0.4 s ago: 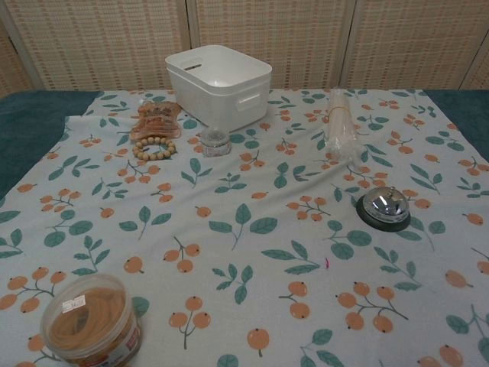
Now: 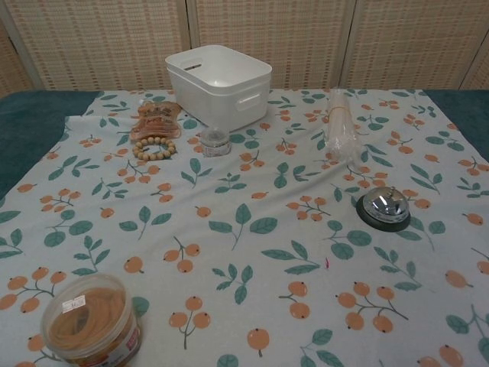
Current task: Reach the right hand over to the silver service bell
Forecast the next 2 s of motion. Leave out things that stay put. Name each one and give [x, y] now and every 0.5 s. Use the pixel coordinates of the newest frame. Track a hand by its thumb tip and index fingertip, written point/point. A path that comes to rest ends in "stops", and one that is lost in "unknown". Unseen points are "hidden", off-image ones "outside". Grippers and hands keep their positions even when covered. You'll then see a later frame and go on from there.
right robot hand: outside [456, 192]/[388, 174] [405, 198]/[352, 183] [392, 200]/[342, 185] [442, 175]/[378, 154]

